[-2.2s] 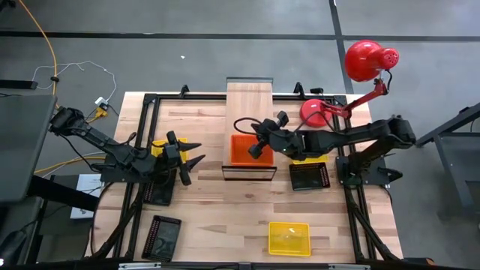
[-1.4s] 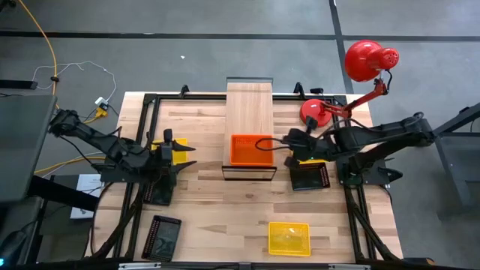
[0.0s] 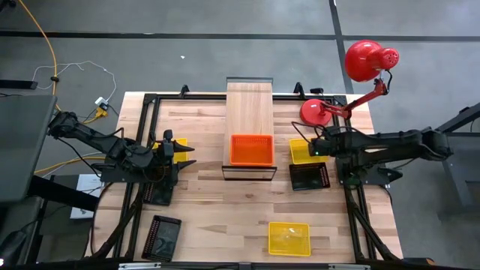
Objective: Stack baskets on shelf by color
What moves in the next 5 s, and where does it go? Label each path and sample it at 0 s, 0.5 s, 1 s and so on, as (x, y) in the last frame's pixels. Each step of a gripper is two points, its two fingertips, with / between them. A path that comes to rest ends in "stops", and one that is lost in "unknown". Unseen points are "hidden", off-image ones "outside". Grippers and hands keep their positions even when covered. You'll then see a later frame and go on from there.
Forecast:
yellow basket: (309, 151) (310, 150) (306, 138) (290, 122) (269, 116) (254, 117) (251, 120) stops
robot's left gripper: (195, 150)/(196, 160) (195, 150)/(196, 160) (195, 151)/(196, 161) (193, 150)/(194, 160) (193, 148)/(195, 159) (193, 148)/(195, 159) (193, 148)/(195, 158) (193, 148)/(194, 158) (193, 149)/(193, 159) (192, 143)/(194, 153) (188, 144)/(191, 152)
robot's right gripper: (319, 145)/(329, 144) (323, 144)/(325, 144) (319, 130)/(319, 130) (309, 108)/(309, 108) (283, 106)/(283, 106) (270, 110)/(270, 110) (267, 111)/(269, 111) (268, 106)/(274, 105) (281, 138)/(285, 131) (290, 148)/(293, 141) (290, 148)/(293, 141)

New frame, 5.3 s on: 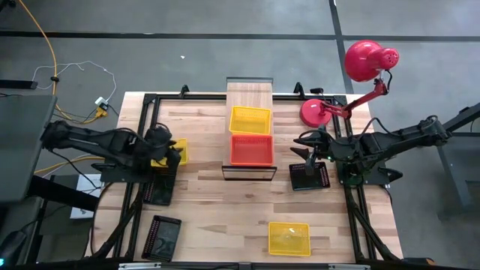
yellow basket: (169, 152) (169, 152) (180, 150) (187, 149) (187, 149) (187, 149) (192, 149) (193, 149) (193, 149) (193, 149) (192, 138)
robot's left gripper: (176, 144)/(182, 150) (173, 149)/(177, 154) (197, 146)/(197, 146) (186, 144)/(186, 144) (172, 148)/(176, 151) (166, 142)/(174, 147) (165, 145)/(173, 149) (169, 140)/(177, 143) (175, 146)/(183, 148) (177, 145)/(184, 148) (179, 145)/(180, 145)

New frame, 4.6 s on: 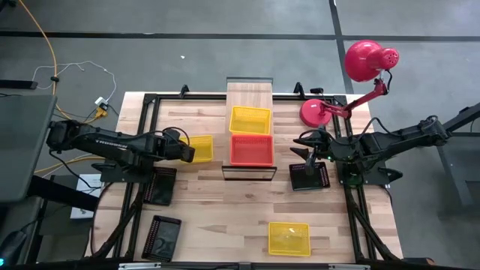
yellow basket: (193, 149) (192, 135) (203, 121) (234, 116) (250, 116) stops
robot's left gripper: (177, 146)/(183, 148) (178, 141)/(179, 141) (181, 106)/(181, 106) (216, 106)/(216, 106) (233, 109)/(233, 109) (232, 107)/(232, 107) (233, 109)/(234, 110) (224, 100)/(229, 103) (212, 123)/(215, 130) (203, 140)/(203, 140) (204, 151)/(204, 151)
robot's right gripper: (290, 148)/(293, 142) (290, 148)/(293, 142) (290, 147)/(293, 141) (290, 146)/(293, 140) (290, 146)/(293, 140) (290, 146)/(293, 140) (290, 146)/(293, 140) (290, 146)/(293, 140) (290, 142)/(293, 136) (276, 118)/(276, 117) (265, 101)/(266, 101)

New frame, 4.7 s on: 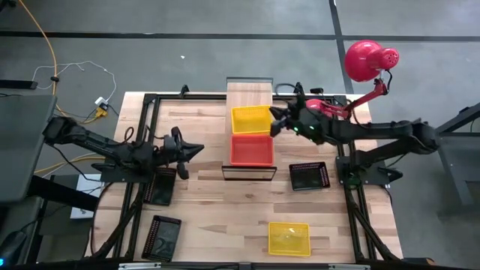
robot's left gripper: (204, 147)/(204, 147) (203, 152)/(203, 152) (203, 153)/(203, 153) (203, 153)/(203, 153) (204, 155)/(204, 155) (204, 162)/(204, 162) (204, 163)/(204, 163) (204, 161)/(204, 161) (203, 158)/(203, 158) stops
robot's right gripper: (270, 109)/(270, 109) (263, 99)/(263, 99) (260, 102)/(260, 102) (255, 110)/(255, 110) (263, 108)/(263, 108) (284, 139)/(284, 139) (294, 185)/(294, 185) (309, 234)/(309, 234) (306, 239)/(311, 237) (303, 239)/(314, 237) (310, 238)/(310, 237)

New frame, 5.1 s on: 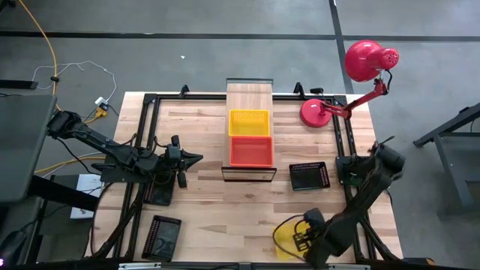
yellow basket: (295, 239) (268, 205) (251, 133) (246, 117) (247, 119) stops
robot's left gripper: (203, 157)/(203, 157) (203, 157)/(203, 157) (203, 157)/(203, 157) (203, 158)/(203, 158) (203, 158)/(203, 158) (203, 158)/(203, 158) (203, 158)/(203, 158) (204, 162)/(204, 162) (203, 156)/(203, 156) (204, 152)/(204, 152) (204, 146)/(205, 149)
robot's right gripper: (313, 236)/(313, 235) (281, 195)/(281, 195) (265, 118)/(265, 118) (263, 112)/(263, 112) (264, 114)/(264, 114) (262, 114)/(268, 113) (265, 112)/(272, 109) (294, 133)/(295, 133) (307, 152)/(307, 152) (318, 168)/(321, 167) (315, 168)/(323, 165)

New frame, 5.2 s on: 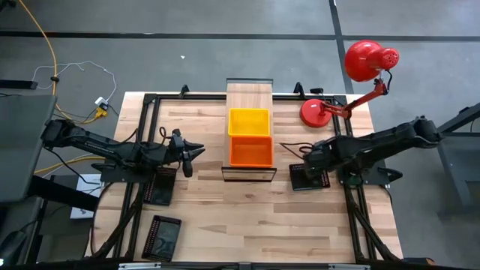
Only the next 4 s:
black basket: (309, 176) (309, 176) (309, 184) (291, 176) (264, 135) (248, 91) (247, 91) (249, 95) (245, 100)
robot's right gripper: (316, 170)/(325, 167) (317, 169)/(326, 166) (318, 170)/(319, 169) (307, 179)/(308, 179) (283, 103)/(283, 103) (263, 80)/(263, 80) (265, 83)/(265, 83) (265, 87)/(265, 87) (261, 92)/(262, 92)

